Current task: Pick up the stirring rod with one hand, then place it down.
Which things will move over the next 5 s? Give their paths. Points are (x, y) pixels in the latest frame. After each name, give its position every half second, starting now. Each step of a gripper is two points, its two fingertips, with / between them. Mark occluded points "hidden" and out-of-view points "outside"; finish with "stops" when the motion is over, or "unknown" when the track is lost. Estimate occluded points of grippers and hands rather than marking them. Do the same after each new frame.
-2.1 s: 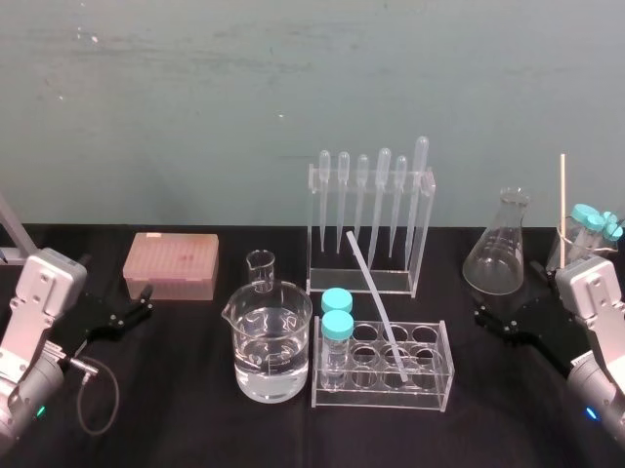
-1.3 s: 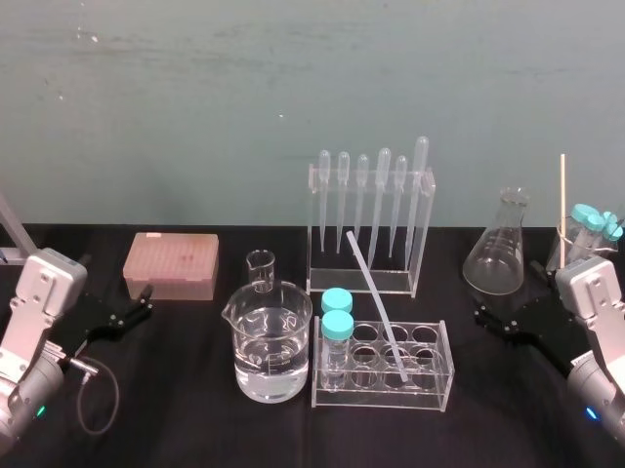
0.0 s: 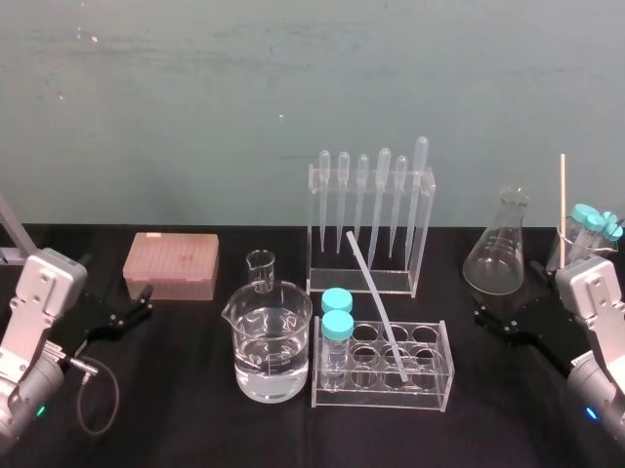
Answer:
translucent white stirring rod: (378, 306) (378, 306) (378, 306) (378, 306) (378, 306) (378, 306) (380, 299) (386, 281) (401, 246) (428, 202) (443, 191)
robot's right gripper: (474, 292)/(528, 265) (426, 262)/(473, 244) (357, 266)/(402, 241) (332, 269)/(376, 245) (326, 266)/(369, 243) (331, 263)/(364, 245) (343, 258)/(355, 252) (352, 249)/(356, 247) (390, 202)/(395, 200) (429, 133)/(434, 131) (437, 134)/(441, 131)

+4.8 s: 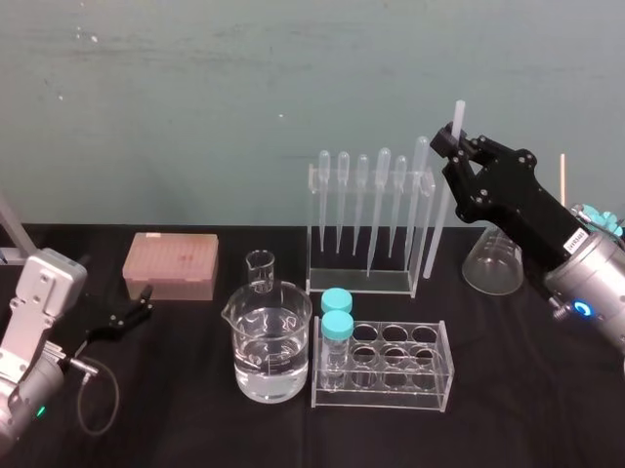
translucent white stirring rod: (444, 190) (441, 193) (439, 195) (437, 197) (437, 198) (437, 198) (437, 206) (425, 236) (410, 262) (399, 274) (391, 291)
robot's right gripper: (437, 131)/(442, 128) (433, 135)/(438, 132) (430, 138)/(434, 135) (429, 139)/(433, 136) (430, 139)/(434, 136) (428, 140)/(432, 137) (427, 142)/(431, 139) (416, 187)/(420, 184) (391, 221)/(395, 218) (379, 218)/(382, 215) (373, 247)/(377, 243)

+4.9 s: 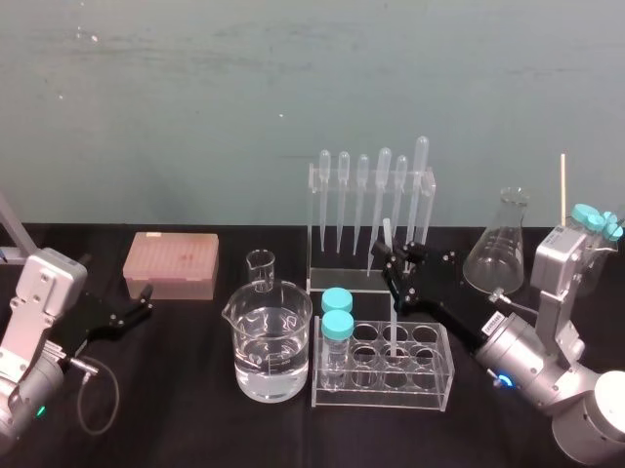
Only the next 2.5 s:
translucent white stirring rod: (392, 288) (388, 306) (385, 307) (381, 307) stops
robot's right gripper: (374, 241)/(378, 238) (369, 261)/(373, 258) (367, 261)/(374, 255) (355, 266)/(381, 245) (440, 279)/(492, 259) (460, 319)/(512, 303)

